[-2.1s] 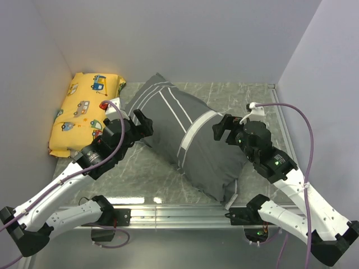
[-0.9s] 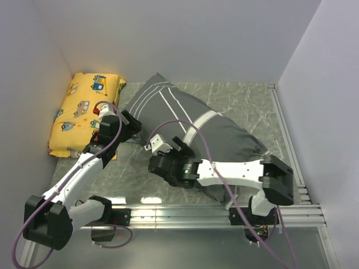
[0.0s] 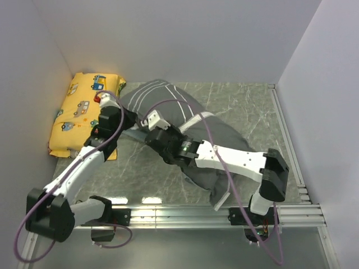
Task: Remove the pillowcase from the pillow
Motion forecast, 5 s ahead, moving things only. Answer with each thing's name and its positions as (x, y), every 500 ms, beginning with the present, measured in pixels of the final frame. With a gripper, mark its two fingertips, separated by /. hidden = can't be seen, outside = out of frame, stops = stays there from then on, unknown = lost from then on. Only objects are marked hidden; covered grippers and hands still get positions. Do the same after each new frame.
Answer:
grey and blue pillowcase: (190, 136) (184, 138) (181, 130) (177, 127) stops
robot's left gripper: (136, 114)/(136, 114) (152, 75)/(153, 75) (156, 96)/(171, 95) (164, 138)/(180, 141) (165, 141)/(181, 144) (166, 146)/(178, 148) (156, 124)/(161, 124) (156, 113)/(158, 113) (150, 119)/(166, 119) (166, 124)/(166, 124) (162, 101)/(162, 101)
robot's right gripper: (177, 129)/(177, 129) (199, 110)/(199, 110) (199, 117)/(202, 117) (197, 97)/(213, 99) (198, 125)/(216, 124) (200, 144)/(211, 143) (225, 133)/(225, 133) (198, 135)/(208, 133) (173, 140)/(182, 137) (180, 136)/(180, 136) (201, 150)/(201, 150)

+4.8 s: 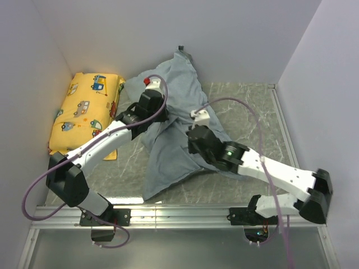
grey and blue pillowcase: (178, 126) (177, 128) (176, 128) (177, 127) (176, 126) (175, 126) (174, 126) (173, 125) (171, 121) (166, 123) (163, 122)
white pillow: hidden (176, 125) (176, 126) (177, 125) (176, 124) (176, 125) (175, 125) (174, 124) (174, 121) (170, 122) (166, 122)
robot's left gripper: (167, 113)/(167, 113) (156, 99)/(156, 99) (162, 107)/(162, 107) (161, 104)/(161, 104) (148, 102)/(148, 102) (142, 98)/(157, 95) (171, 125)/(190, 128) (188, 133)/(194, 135) (175, 122)/(175, 122) (163, 126)/(163, 126) (157, 128)/(157, 128)
robot's right gripper: (189, 139)/(189, 139) (207, 161)/(207, 161) (192, 143)/(210, 141) (199, 138)/(201, 138) (212, 145)/(212, 145) (207, 148)/(207, 148) (207, 148)/(207, 148) (208, 148)/(208, 148) (214, 136)/(214, 136) (216, 133)/(216, 133) (209, 131)/(209, 131)

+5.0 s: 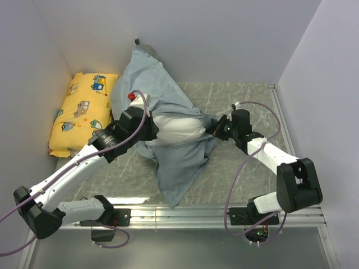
grey and blue pillowcase: (163, 122) (161, 123) (159, 123) (160, 125) (167, 129) (168, 129) (167, 129) (167, 128) (168, 128) (170, 127) (173, 122)
white pillow: (166, 122) (164, 124) (162, 125) (164, 126) (174, 120) (175, 120) (173, 120) (173, 119) (173, 118) (175, 117) (182, 116)
robot's left gripper: (156, 128)/(156, 128) (150, 132)/(150, 132) (141, 136)/(141, 136) (150, 129)/(150, 129) (180, 116)/(180, 116) (185, 118)/(185, 118) (168, 113)/(181, 112) (159, 141)/(176, 139) (165, 148)/(165, 148) (164, 173)/(164, 173) (165, 175)/(165, 175)
robot's right gripper: (209, 131)/(209, 131) (208, 134)/(208, 134) (208, 136)/(208, 136) (203, 133)/(211, 137) (216, 130)/(230, 133) (181, 134)/(198, 129) (184, 135)/(184, 135) (181, 134)/(181, 134) (183, 131)/(183, 131) (185, 122)/(185, 122) (191, 119)/(191, 119)

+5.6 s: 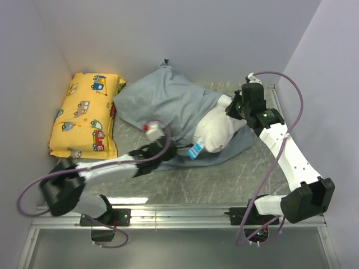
grey and blue pillowcase: (177, 116) (180, 115) (181, 116) (181, 116) (175, 117) (171, 122) (176, 125) (177, 127) (180, 127) (182, 127) (177, 129)
white pillow: (190, 115) (193, 114) (195, 120) (196, 120) (206, 115) (208, 118) (215, 122) (217, 123) (217, 123) (216, 122) (214, 124)
robot's left gripper: (175, 148)/(175, 148) (203, 153)/(214, 153) (159, 117)/(176, 111) (173, 113)/(176, 113) (152, 96)/(152, 96) (144, 111)/(144, 111) (156, 124)/(156, 124) (146, 121)/(158, 114) (158, 100)/(173, 96) (137, 91)/(137, 91) (124, 90)/(125, 89)
robot's right gripper: (227, 109)/(227, 109) (227, 104)/(236, 107) (218, 113)/(232, 116) (215, 136)/(232, 139) (237, 126)/(237, 126) (244, 124)/(253, 128) (213, 122)/(231, 124) (216, 129)/(216, 129) (216, 128)/(216, 128) (233, 123)/(233, 123) (234, 124)/(234, 124)

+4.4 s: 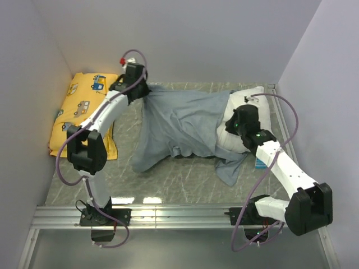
grey and blue pillowcase: (184, 127) (176, 129) (182, 131) (184, 130) (185, 128) (180, 118) (169, 129) (167, 130) (167, 129) (167, 132) (167, 133)
white pillow: (217, 122) (214, 124) (215, 124) (215, 123) (215, 121) (214, 122) (207, 128) (204, 128) (203, 126) (208, 129) (210, 130)
robot's left gripper: (146, 92)/(146, 92) (122, 93)/(122, 93) (129, 104)/(144, 99) (140, 157)/(157, 157) (146, 158)/(146, 158) (95, 128)/(95, 128) (96, 128)/(96, 128) (104, 123)/(105, 123) (133, 127)/(148, 126) (160, 153)/(177, 155) (160, 151)/(176, 147)
robot's right gripper: (228, 124)/(228, 124) (235, 125)/(235, 125) (231, 119)/(231, 119) (230, 116)/(230, 116) (230, 114)/(230, 114) (243, 111)/(243, 111) (223, 119)/(236, 122) (209, 147)/(227, 147) (213, 135)/(213, 135) (216, 127)/(216, 127) (218, 128)/(218, 128)

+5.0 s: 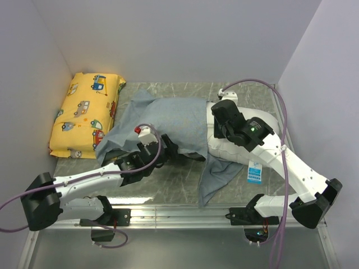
grey and blue pillowcase: (167, 133) (167, 135) (169, 138) (159, 143) (156, 142) (154, 138) (159, 142) (158, 144) (166, 143) (168, 147) (168, 153)
white pillow: (210, 131) (210, 133) (218, 132) (218, 130) (219, 135) (221, 137) (226, 138) (221, 134) (225, 124) (222, 132) (220, 133)
robot's left gripper: (161, 151)/(177, 146) (170, 136)/(170, 136) (152, 113)/(152, 113) (122, 117)/(122, 117) (140, 129)/(140, 129) (138, 124)/(138, 124) (124, 111)/(124, 111) (126, 112)/(126, 112) (141, 126)/(141, 126) (146, 134)/(148, 132) (135, 127)/(145, 124)
robot's right gripper: (218, 128)/(218, 128) (219, 126)/(219, 126) (229, 116)/(229, 116) (237, 120)/(237, 120) (196, 129)/(214, 123) (181, 137)/(185, 135) (206, 133)/(206, 133) (225, 126)/(225, 126) (235, 108)/(235, 108) (195, 111)/(195, 111) (183, 123)/(195, 123)

